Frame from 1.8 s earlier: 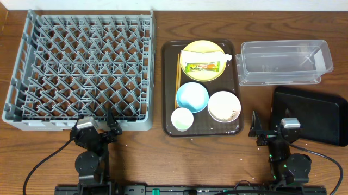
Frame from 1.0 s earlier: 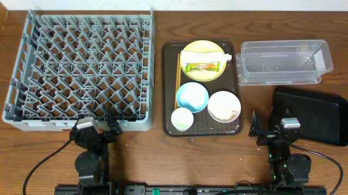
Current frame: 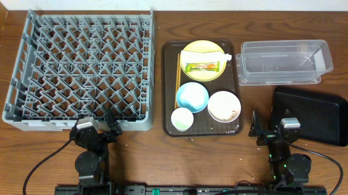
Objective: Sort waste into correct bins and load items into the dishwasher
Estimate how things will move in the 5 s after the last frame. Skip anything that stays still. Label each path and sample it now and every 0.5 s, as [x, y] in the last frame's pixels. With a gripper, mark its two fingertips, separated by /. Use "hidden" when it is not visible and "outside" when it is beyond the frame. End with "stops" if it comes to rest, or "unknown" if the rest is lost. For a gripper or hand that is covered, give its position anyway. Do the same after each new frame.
robot's left gripper: [83, 115]/[109, 109] [83, 115]/[109, 109] [83, 115]/[109, 109] [83, 115]/[109, 109] [83, 115]/[109, 109] [83, 115]/[109, 109] [67, 100]/[98, 93] [62, 90]/[94, 83] [65, 94]/[97, 88] [70, 103]/[100, 96] [74, 111]/[103, 105]
robot's right gripper: [255, 111]/[284, 110] [255, 111]/[284, 110] [255, 111]/[284, 110] [255, 111]/[284, 110] [255, 111]/[284, 110] [254, 110]/[284, 108] [252, 92]/[285, 84] [236, 58]/[264, 45] [204, 49]/[223, 31] [197, 57]/[210, 39] [197, 69]/[208, 54]

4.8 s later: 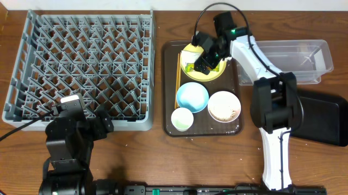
green and orange snack wrapper: [202, 67] [204, 60] [220, 51] [276, 40] [277, 56] [276, 60] stops
white paper napkin: [205, 57] [208, 53] [225, 49] [282, 47] [278, 65] [276, 70] stops
white bowl: [224, 106] [224, 106] [224, 106] [224, 106] [224, 106] [224, 106] [224, 106] [224, 106] [224, 104] [231, 103] [256, 102]
rice and food scraps: [225, 109] [225, 109] [225, 109] [225, 109] [225, 109] [225, 109] [225, 109] [224, 109] [224, 108] [231, 107] [256, 111]
robot's right gripper: [196, 69]/[208, 53] [203, 62]/[203, 62] [219, 36]/[219, 36] [288, 41]/[288, 41] [282, 42]/[288, 64] [243, 36]/[265, 44] [204, 108]/[219, 103] [207, 114]/[212, 111] [210, 114]/[210, 114] [220, 104]/[220, 104] [262, 101]/[262, 101]

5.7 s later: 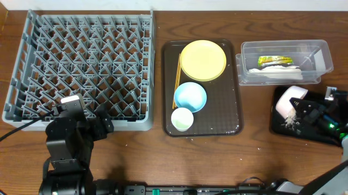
white bowl: [291, 101] [287, 99] [284, 103] [279, 105] [269, 102] [273, 98] [281, 96] [264, 92] [237, 92] [228, 112] [225, 116]
black rectangular bin: [309, 115] [309, 115] [305, 114] [299, 112] [290, 111] stops
rice and food scraps: [290, 116] [288, 119] [283, 119] [277, 118] [269, 117] [269, 115] stops
robot's right gripper: [292, 99]/[292, 99] [292, 97]/[292, 97] [288, 100]/[288, 100] [283, 105]/[283, 105] [271, 101]/[271, 101] [277, 98]/[277, 98] [288, 96]/[288, 96] [269, 90]/[269, 90] [217, 99]/[217, 99] [211, 118]/[211, 118] [205, 118]/[213, 116]

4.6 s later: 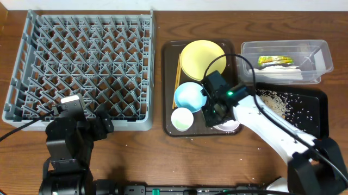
white cup: [182, 119] [182, 119] [182, 119] [183, 120] [183, 120] [183, 120] [184, 113] [186, 96] [188, 78] [177, 70] [165, 73]
robot's left gripper: [74, 111]/[103, 105] [74, 111]/[103, 105] [74, 111]/[103, 105] [74, 111]/[103, 105] [74, 111]/[103, 105] [74, 112]/[104, 106] [78, 113]/[107, 107] [86, 110]/[114, 106] [109, 102]/[125, 88] [146, 85]/[151, 76] [152, 90]/[155, 79]
robot's right gripper: [211, 119]/[211, 119] [202, 113]/[211, 111] [184, 110]/[192, 109] [186, 117]/[191, 116] [192, 109]/[198, 109] [193, 117]/[198, 117] [191, 121]/[192, 121] [193, 122]/[193, 122] [204, 76]/[204, 76] [184, 66]/[184, 66] [173, 70]/[173, 70]

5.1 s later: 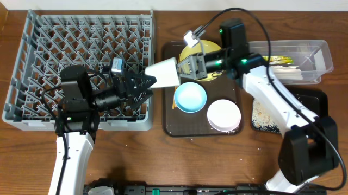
white cup: [163, 74] [156, 79] [154, 82] [151, 77] [153, 80] [155, 83] [152, 90] [153, 91] [153, 88] [151, 82] [132, 73]
robot's left gripper: [152, 90]/[155, 80] [152, 90]/[155, 80] [152, 89]/[155, 80] [152, 88]/[154, 82] [151, 88]/[154, 79] [150, 89]/[152, 79] [152, 91]/[152, 83] [152, 91]/[152, 83] [152, 91]/[152, 85] [149, 82]/[150, 79] [126, 80]/[133, 70]
robot's right gripper: [169, 73]/[169, 73] [161, 77]/[161, 77] [159, 80]/[159, 80] [160, 79]/[160, 79] [161, 77]/[161, 77] [161, 82]/[161, 82] [156, 90]/[156, 90] [156, 90]/[156, 90] [156, 90]/[156, 89] [168, 72]/[170, 70] [188, 72]/[205, 75]

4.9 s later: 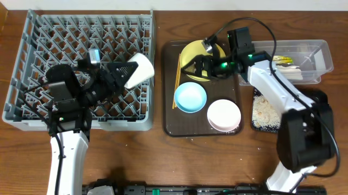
white cup: [138, 70] [109, 86] [126, 104] [130, 110] [133, 111] [134, 111] [134, 111] [134, 111] [134, 111] hidden hidden
robot's left gripper: [130, 74]/[135, 66] [96, 93]/[110, 80] [116, 104]/[134, 98] [120, 109]/[137, 104] [117, 110]/[140, 104] [115, 84]/[141, 79] [142, 70]/[167, 70] [163, 70]/[187, 73] [166, 80]/[187, 83] [169, 83]/[185, 87] [172, 90]/[185, 94]
robot's right gripper: [183, 71]/[197, 75] [202, 72]/[226, 71] [205, 73]/[229, 72] [205, 74]/[229, 72] [205, 74]/[229, 72] [206, 74]/[230, 72] [235, 64]/[261, 68] [235, 69]/[260, 72] stops

